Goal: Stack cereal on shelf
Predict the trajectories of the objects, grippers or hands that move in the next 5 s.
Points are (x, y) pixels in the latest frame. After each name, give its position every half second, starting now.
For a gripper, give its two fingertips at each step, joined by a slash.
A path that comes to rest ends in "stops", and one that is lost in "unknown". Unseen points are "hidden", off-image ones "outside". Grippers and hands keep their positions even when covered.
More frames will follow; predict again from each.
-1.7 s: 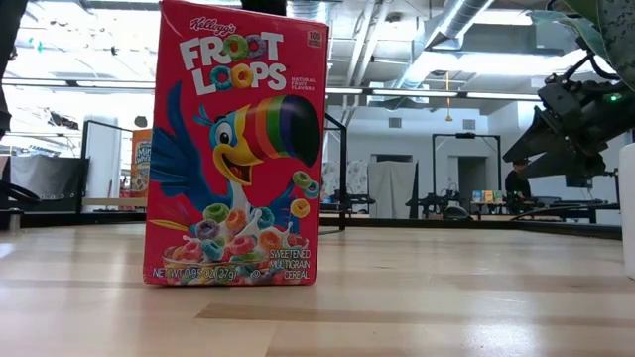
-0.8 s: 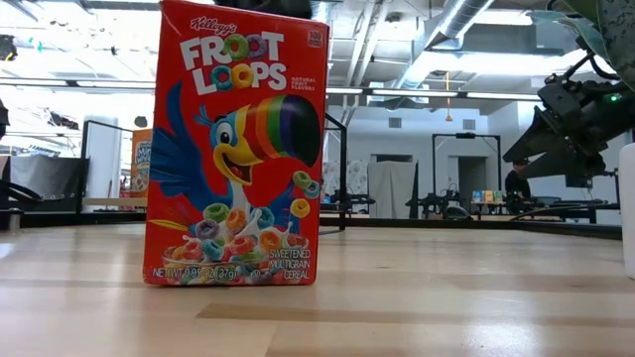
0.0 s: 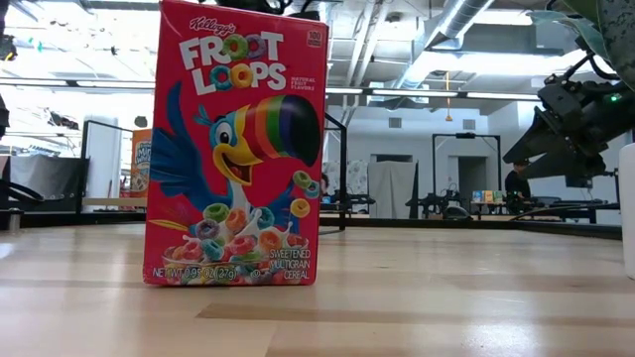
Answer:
robot's left gripper: (309, 96)/(309, 96) (296, 102)/(296, 102) (292, 104)/(292, 104) (288, 105)/(288, 105) (293, 102)/(293, 102) (268, 91)/(268, 91) (265, 108)/(265, 108) (266, 108)/(266, 108) (273, 105)/(273, 105) (261, 108)/(261, 108) (258, 118)/(258, 118)

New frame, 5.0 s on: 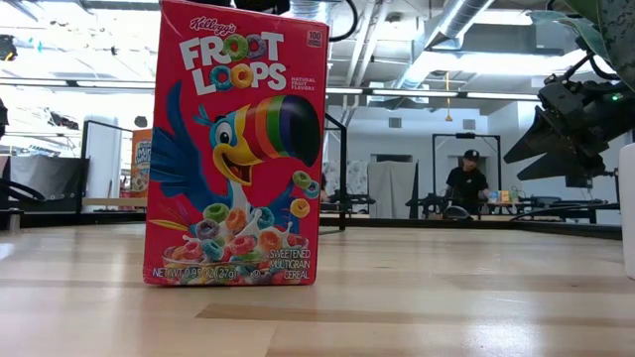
red Froot Loops cereal box: (236, 147) (236, 147) (236, 147) (236, 147) (236, 147) (236, 147) (236, 147) (236, 146) (236, 145) (240, 105) (241, 55)
robot's left gripper: (258, 118)/(258, 118) (257, 115)/(257, 115) (257, 113)/(257, 113) (270, 75)/(270, 75) outside outside outside (316, 23)/outside (284, 19)/outside outside outside

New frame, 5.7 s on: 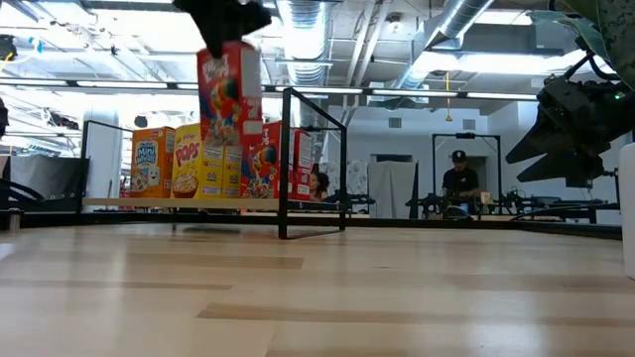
red Froot Loops cereal box: (229, 94) (241, 112) (238, 129) (236, 151) (247, 150) (246, 151) stops
robot's left gripper: (241, 38)/(228, 32) (249, 60)/(237, 54) (250, 75)/(239, 67) (246, 100)/(235, 96) (253, 100)/(242, 96) (253, 101)/(242, 97) (251, 102)/(240, 98) (253, 101)/(243, 97) (253, 102)/(242, 98) (255, 109)/(245, 105) (253, 110)/(242, 107)

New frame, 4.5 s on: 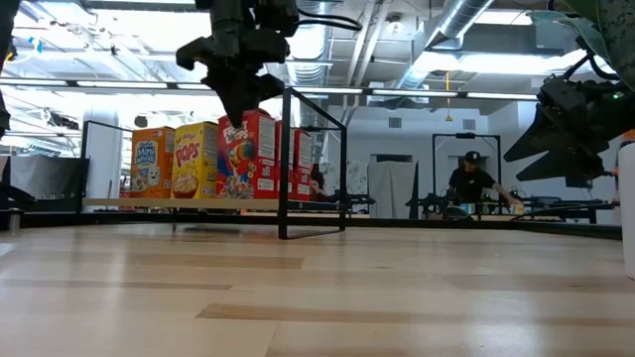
robot's left gripper: (255, 109)/(244, 106) (253, 110)/(242, 107) (260, 106)/(243, 103) (272, 87)/(257, 82) (258, 54)/(252, 45) (220, 86)/(220, 86) (225, 91)/(225, 91) (229, 101)/(229, 101) (234, 101)/(234, 101) (273, 49)/(273, 49) (290, 75)/(290, 75)

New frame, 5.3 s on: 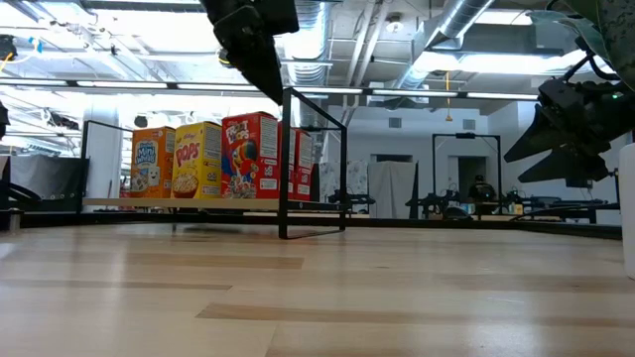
robot's left gripper: (289, 81)/(289, 81) (284, 88)/(284, 88) (280, 95)/(279, 95) (259, 75)/(259, 75) (238, 88)/(238, 88) (233, 97)/(233, 97) (237, 96)/(237, 96) (252, 72)/(252, 72) outside (235, 8)/(235, 8) (204, 43)/(204, 43)
robot's right gripper: (508, 160)/(521, 180) (508, 160)/(521, 180) (508, 160)/(521, 180) (508, 160)/(521, 180) (508, 160)/(521, 181) (507, 160)/(521, 180) (507, 160)/(521, 180) (507, 160)/(521, 180) (505, 157)/(519, 179) (487, 98)/(487, 122) (486, 86)/(485, 111)

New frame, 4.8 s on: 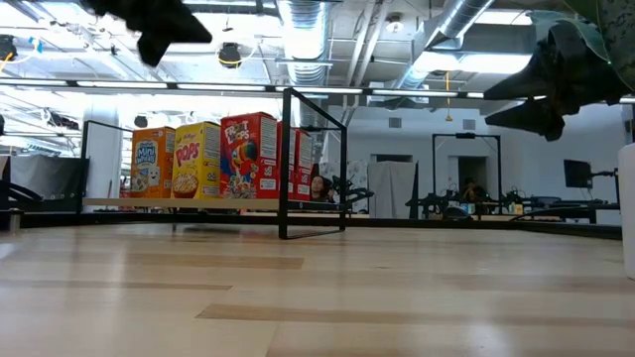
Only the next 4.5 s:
robot's left gripper: (217, 11)/(217, 11) (189, 71)/(189, 71) (184, 104)/(184, 104) (181, 121)/(181, 121) (179, 125)/(179, 125) (177, 75)/(177, 75) (176, 80)/(176, 80) stops
robot's right gripper: (487, 96)/(487, 121) (490, 73)/(487, 99) (498, 85)/(494, 113) (496, 85)/(487, 114) stops

